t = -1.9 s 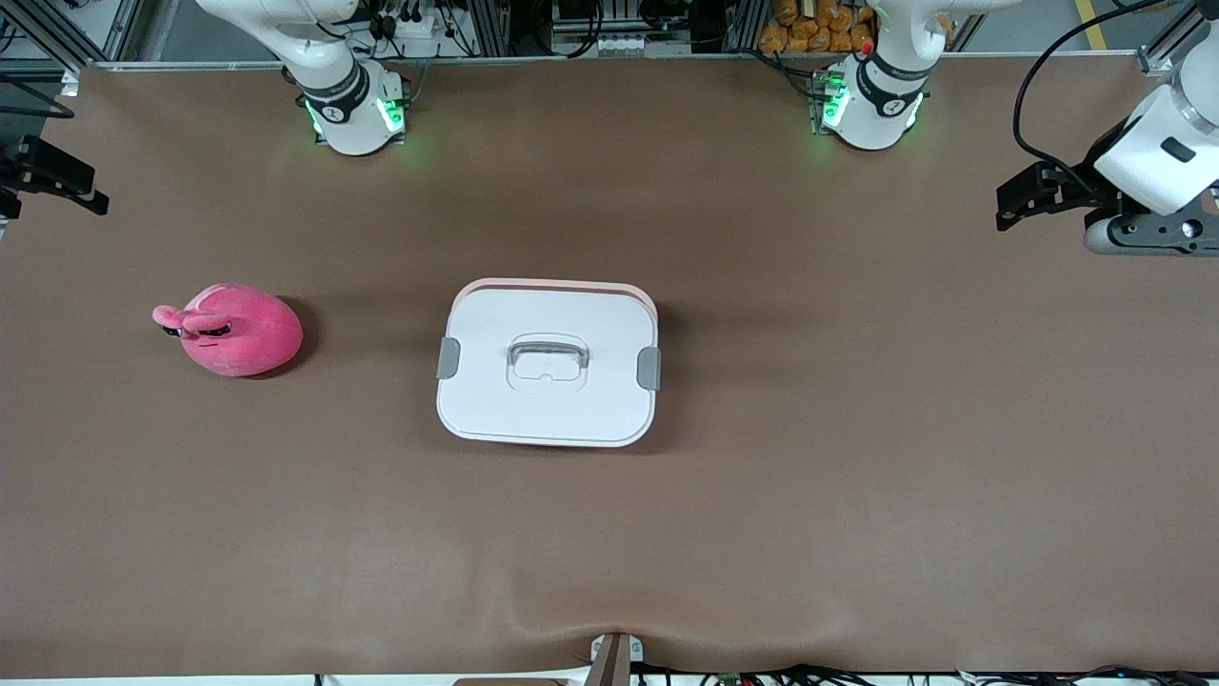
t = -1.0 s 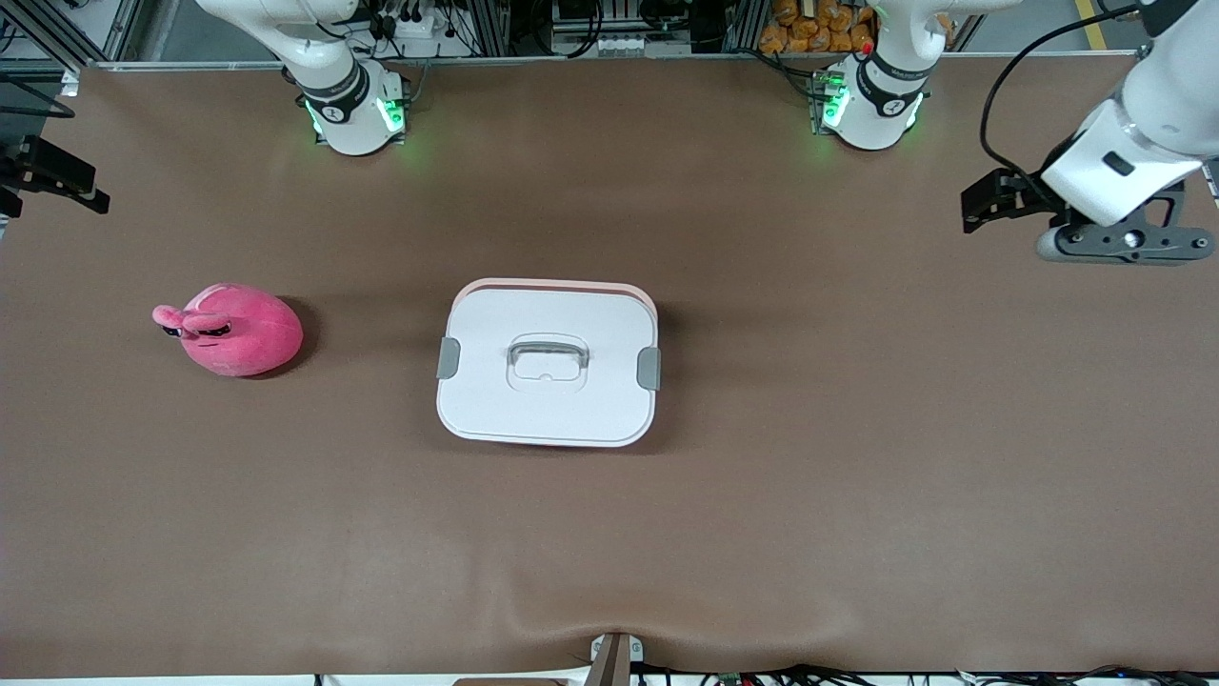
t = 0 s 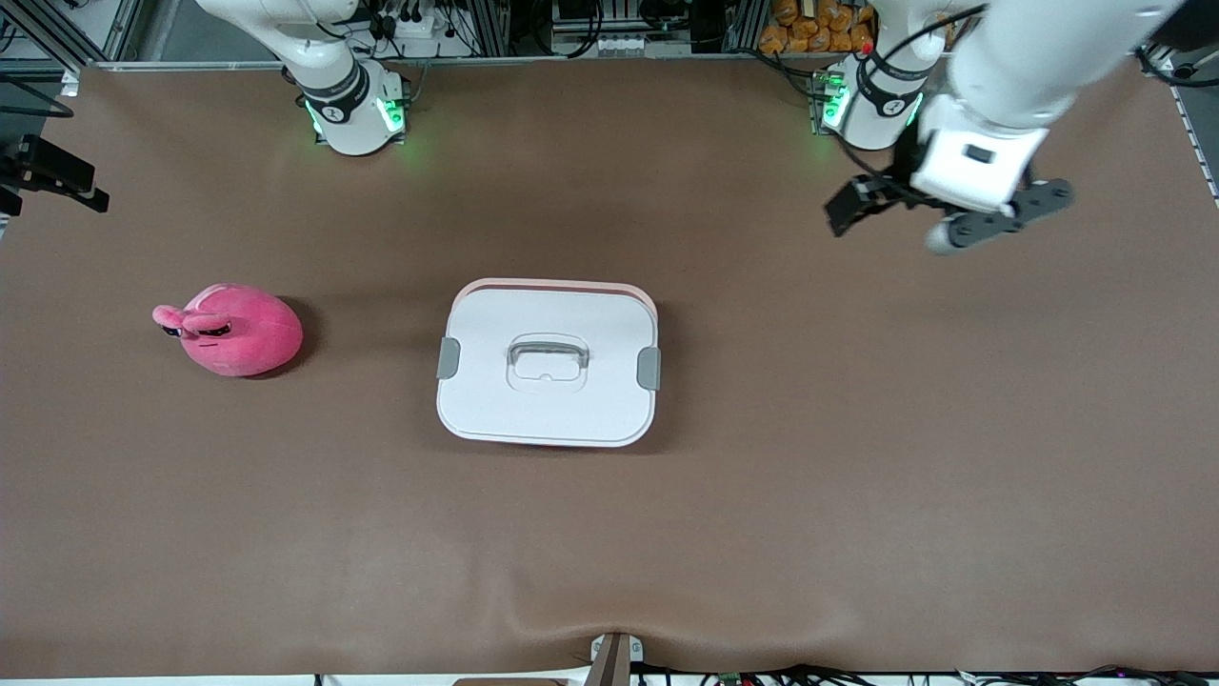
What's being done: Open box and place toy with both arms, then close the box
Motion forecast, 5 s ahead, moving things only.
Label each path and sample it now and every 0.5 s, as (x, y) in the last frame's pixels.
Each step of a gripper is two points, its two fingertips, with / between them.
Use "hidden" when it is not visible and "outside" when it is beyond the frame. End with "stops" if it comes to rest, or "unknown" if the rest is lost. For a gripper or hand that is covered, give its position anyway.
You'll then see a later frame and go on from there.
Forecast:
robot's left gripper: (838, 234)/(906, 207) (659, 243)/(713, 208) (573, 268)/(610, 225) (566, 311)/(582, 260) (554, 336)/(562, 289) (549, 345)/(555, 312) (548, 347)/(554, 316) (549, 343)/(552, 325) (550, 340)/(552, 331) stops
robot's right gripper: (23, 208)/(104, 204) (22, 208)/(104, 204) (19, 208)/(101, 205) (29, 219)/(108, 217) (53, 244)/(126, 243) (62, 264)/(132, 252) (83, 288)/(145, 264) (101, 314)/(153, 279) (119, 359)/(153, 308) (139, 366)/(161, 311) (160, 375)/(176, 319)

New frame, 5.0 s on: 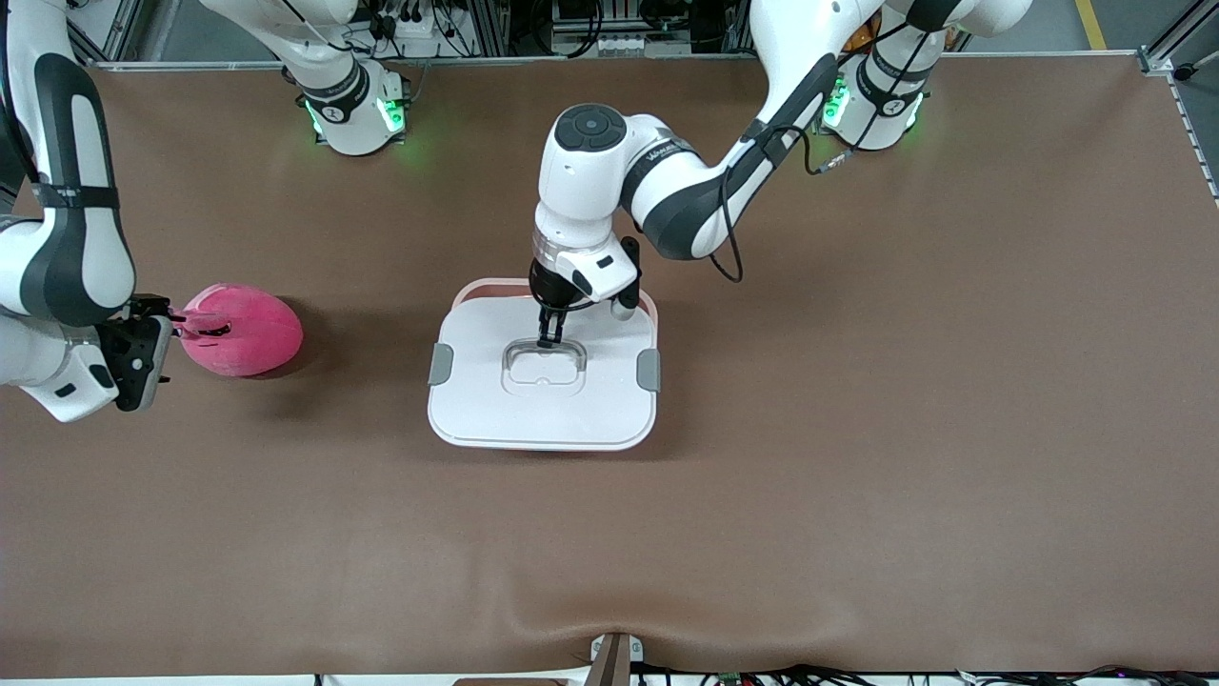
white box lid with grey handle: (543, 372) (552, 373) (624, 409) (694, 417) (742, 404) (815, 402) (869, 394) (873, 386) (882, 384) (891, 385) (899, 386)
pink plush toy: (236, 330) (236, 330) (236, 330) (238, 332) (236, 332) (234, 332) (221, 323) (261, 325) (314, 316) (368, 303) (431, 309)
robot's left gripper: (547, 341)/(547, 338) (556, 340)/(556, 337) (620, 370)/(620, 367) (695, 383)/(694, 379) (745, 370)/(744, 366) (822, 372)/(821, 368) (888, 365)/(888, 361) (890, 357)/(890, 353) (911, 359)/(912, 355) (912, 359)/(912, 355) (923, 361)/(923, 357)
robot's right gripper: (160, 375)/(176, 319) (177, 362)/(188, 307) (193, 359)/(203, 304) (208, 351)/(213, 317) (206, 336)/(208, 328) (202, 325)/(204, 318) (175, 314)/(177, 306) (227, 318)/(231, 310) (276, 306)/(282, 300) (333, 287)/(340, 283) (421, 290)/(429, 288)

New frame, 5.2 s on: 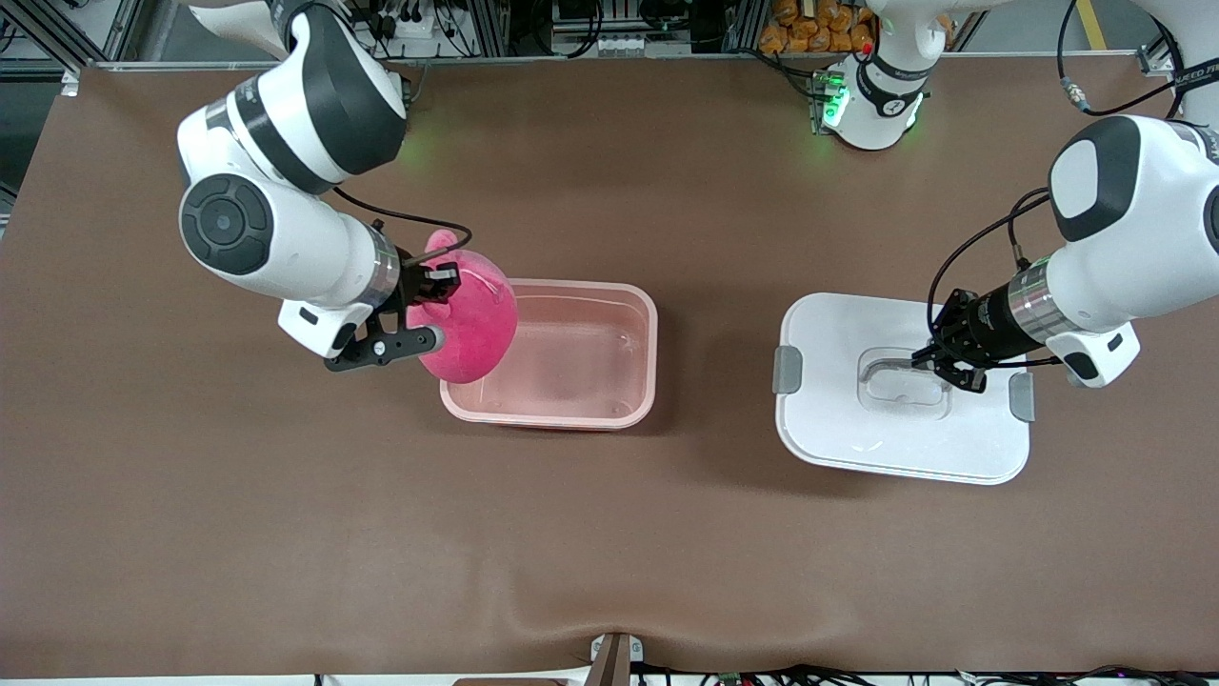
pink plush toy: (461, 313) (497, 333) (508, 343) (512, 347) (518, 354) (529, 360) (546, 364) (569, 364) (573, 362) (554, 361) (535, 360)
robot's right gripper: (435, 298)/(443, 296) (462, 315)/(471, 315) (480, 330)/(488, 330) (488, 336)/(496, 336) (498, 345)/(506, 345) (513, 351)/(521, 351) (549, 361)/(556, 361) (584, 373)/(591, 374) (595, 373)/(604, 374) (579, 370)/(619, 376) (562, 372)/(614, 380)

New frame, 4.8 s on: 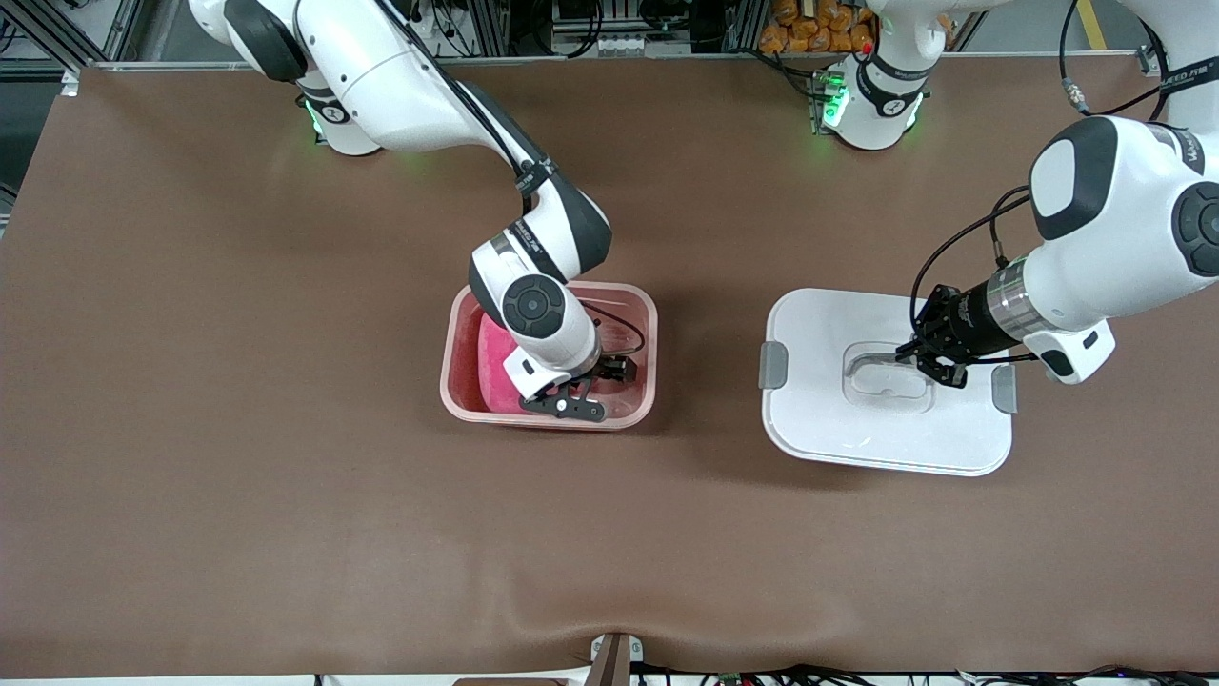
white box lid with grey handle: (888, 381) (888, 381) (861, 384) (782, 376) (693, 364) (632, 354) (570, 344) (551, 341) (551, 341) (554, 353) (548, 355)
robot's left gripper: (906, 355)/(906, 351) (906, 355)/(906, 351) (897, 357)/(897, 353) (798, 345)/(798, 341) (706, 336)/(706, 332) (615, 318)/(615, 314) (565, 309)/(566, 306) (561, 312)/(561, 309) (558, 311)/(558, 308) (558, 326)/(559, 323) (551, 325)/(551, 322)
robot's right gripper: (567, 372)/(618, 379) (548, 370)/(601, 379) (508, 370)/(565, 382) (411, 352)/(472, 373) (340, 336)/(400, 364) (249, 315)/(312, 343) (204, 294)/(271, 316) (145, 270)/(215, 288) (113, 243)/(184, 262) (70, 220)/(142, 239) (34, 222)/(106, 231)

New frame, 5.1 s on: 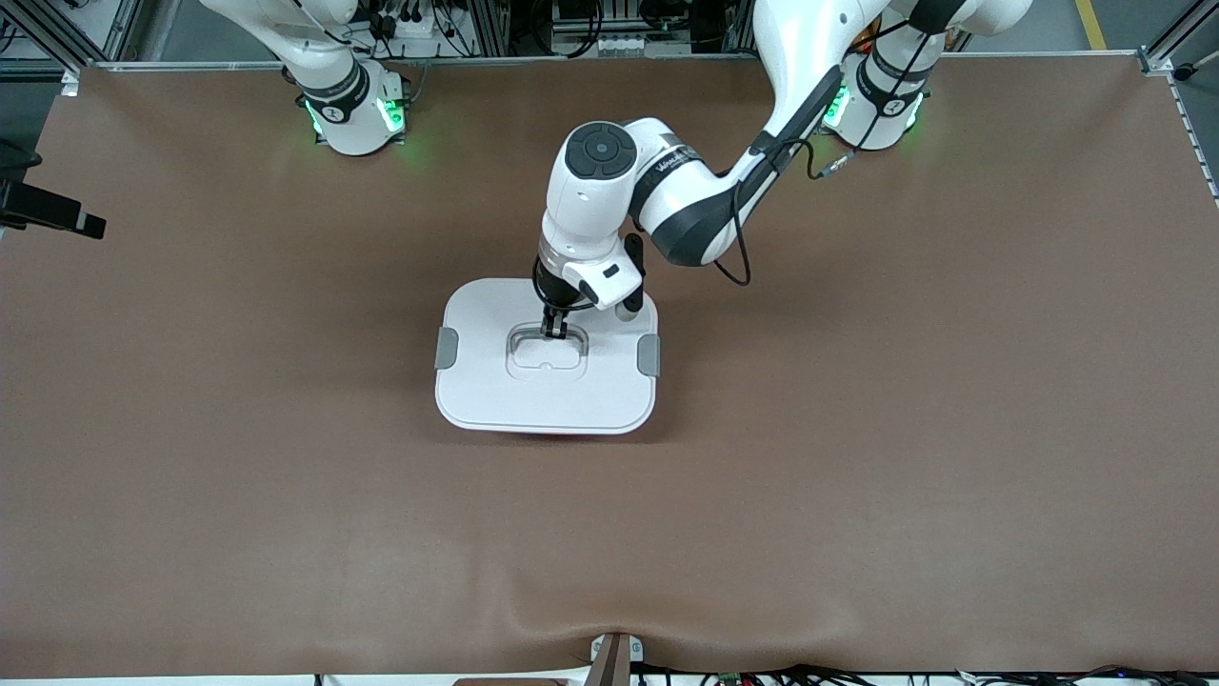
robot's right gripper: (30, 221)/(103, 229) (43, 208)/(115, 211) (29, 204)/(102, 201) outside/(80, 197) (2, 199)/(85, 197) (4, 200)/(89, 197) (10, 201)/(94, 198) (22, 203)/(104, 202) stops

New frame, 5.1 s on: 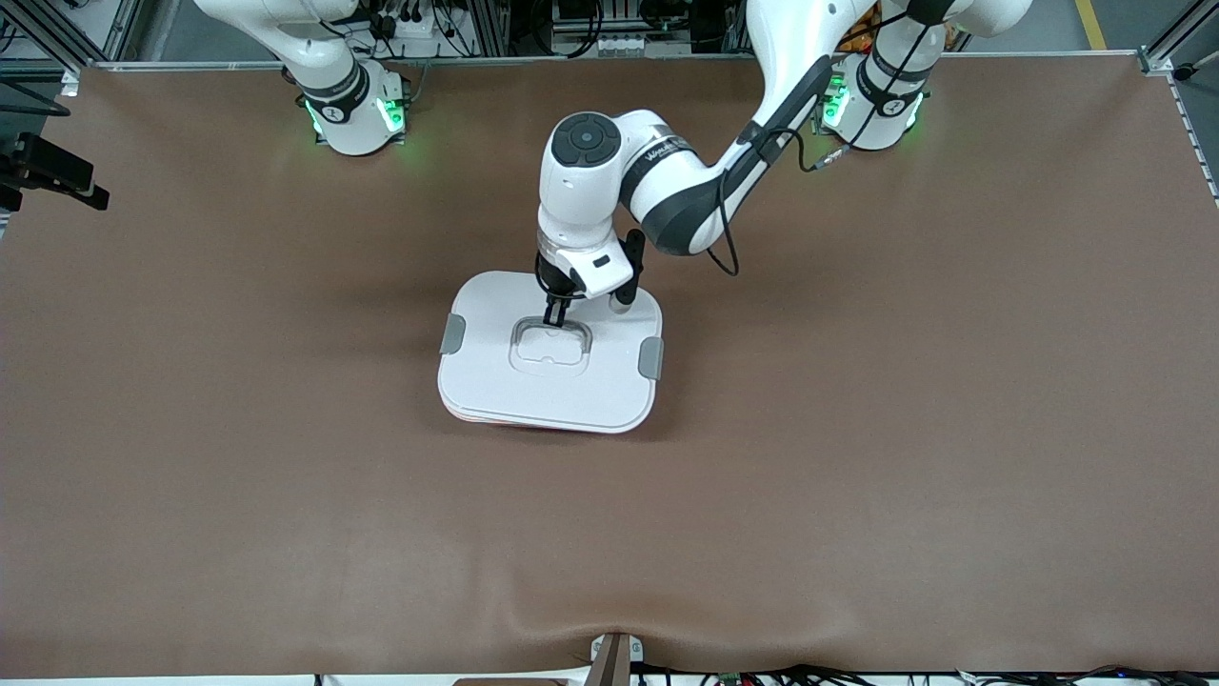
robot's left gripper: (557, 317)/(558, 314) (557, 336)/(565, 302) (567, 300)/(585, 250) (620, 331)/(637, 277) (722, 370)/(741, 311) (816, 351)/(848, 296) (928, 309)/(981, 269) (966, 251)/(1044, 242) (1013, 233)/(1103, 238) stops

